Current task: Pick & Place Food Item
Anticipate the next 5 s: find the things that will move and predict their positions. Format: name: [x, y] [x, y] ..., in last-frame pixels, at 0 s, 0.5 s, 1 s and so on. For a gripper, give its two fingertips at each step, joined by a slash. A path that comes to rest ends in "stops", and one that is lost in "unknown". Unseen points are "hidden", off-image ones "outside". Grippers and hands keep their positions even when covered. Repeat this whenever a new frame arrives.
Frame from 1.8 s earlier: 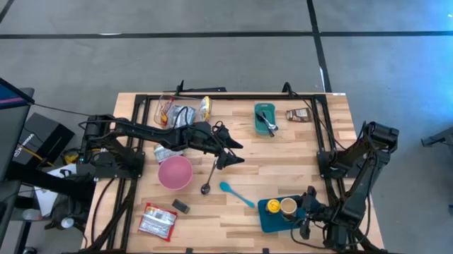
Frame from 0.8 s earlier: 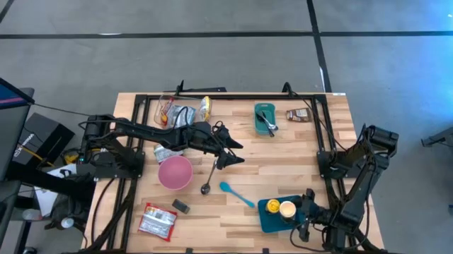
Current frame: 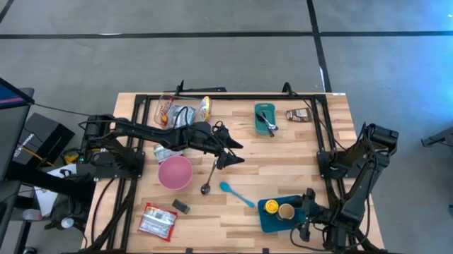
robot's left gripper: [243, 148]/[244, 161] [243, 148]/[244, 161] [243, 148]/[244, 161] [243, 148]/[244, 161] [243, 148]/[244, 161] [243, 149]/[245, 161] [246, 147]/[247, 155] [248, 145]/[247, 153] [248, 145]/[247, 153] [248, 153]/[242, 166] [242, 159]/[234, 176]
robot's right gripper: [284, 218]/[287, 203] [287, 216]/[289, 201] [294, 210]/[294, 194] [297, 196]/[296, 183] [288, 169]/[289, 164] [280, 151]/[282, 148] [276, 146]/[278, 143] [279, 140]/[281, 137] [282, 140]/[285, 137] stops

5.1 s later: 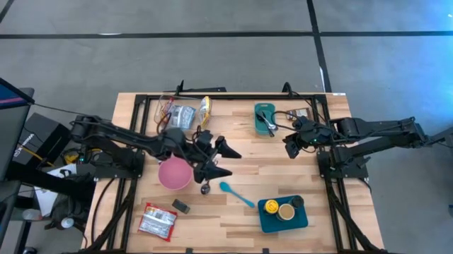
robot's left gripper: [241, 158]/[232, 174] [235, 150]/[224, 166] [228, 142]/[232, 151] [215, 154]/[218, 157] [217, 161]/[217, 162] [220, 168]/[220, 168] [220, 170]/[220, 170] [218, 171]/[218, 171] [213, 176]/[213, 176] [211, 177]/[211, 177] [212, 180]/[212, 180]

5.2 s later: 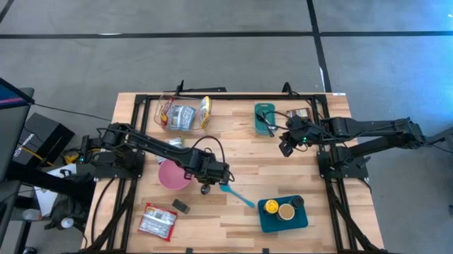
robot's left gripper: [212, 181]/[212, 181] [212, 180]/[212, 180] [211, 178]/[211, 178] [206, 175]/[206, 175] [214, 176]/[214, 176] [212, 181]/[212, 181] [210, 180]/[210, 180] [211, 179]/[211, 179] [208, 177]/[213, 178] stops

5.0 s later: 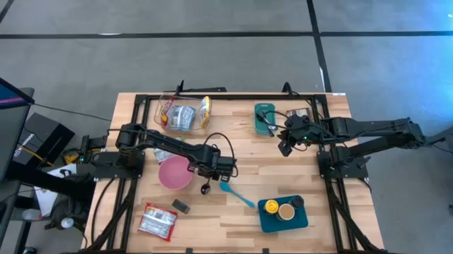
metal spoon: [210, 176] [210, 176] [210, 176] [210, 176] [210, 176] [210, 176] [212, 174] [221, 164] [233, 151] [239, 144] [245, 137]
robot's left gripper: [209, 175]/[213, 177] [209, 177]/[213, 178] [209, 177]/[212, 178] [210, 177]/[212, 178] [209, 179]/[212, 180] [210, 178]/[211, 178] [211, 177]/[212, 177] [220, 164]/[220, 164] [235, 147]/[235, 147] [241, 134]/[241, 134] [249, 133]/[249, 133]
robot's right gripper: [278, 135]/[281, 132] [278, 135]/[281, 132] [278, 135]/[281, 132] [278, 135]/[281, 132] [278, 135]/[281, 132] [278, 135]/[280, 132] [278, 134]/[281, 131] [277, 134]/[280, 131] [269, 132]/[271, 130] [265, 124]/[267, 123] [263, 121]/[266, 120]

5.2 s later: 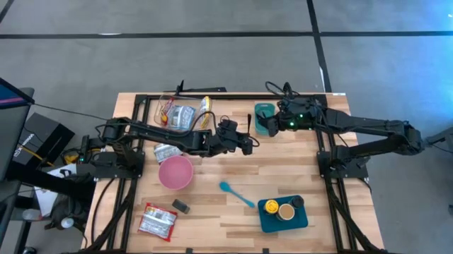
metal spoon: [248, 135] [248, 135] [248, 136] [248, 136] [248, 137] [248, 137] [248, 137] [248, 137] [252, 136] [259, 133] [268, 124]
robot's right gripper: [258, 122]/[262, 120] [253, 121]/[256, 119] [249, 122]/[252, 120] [247, 120]/[250, 118] [249, 117]/[251, 116] [249, 117]/[251, 116] [249, 119]/[250, 118] [250, 119]/[250, 119] [251, 120]/[251, 120] [259, 117]/[259, 117] [268, 107]/[268, 107]

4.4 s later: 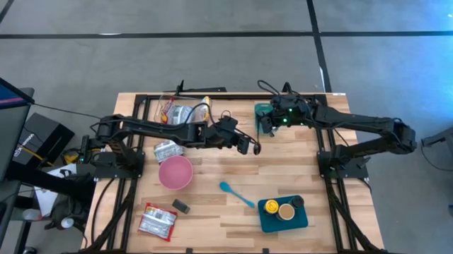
metal spoon: [258, 135] [266, 126] [271, 117] [275, 108] [271, 113] [268, 106] [267, 108] [265, 109] [263, 111] stops
robot's right gripper: [257, 118]/[257, 118] [266, 109]/[266, 109] [276, 95]/[276, 95] [279, 88]/[279, 88] [270, 96]/[270, 96] [272, 86]/[272, 86] [275, 88]/[276, 88] [272, 92]/[273, 92] stops

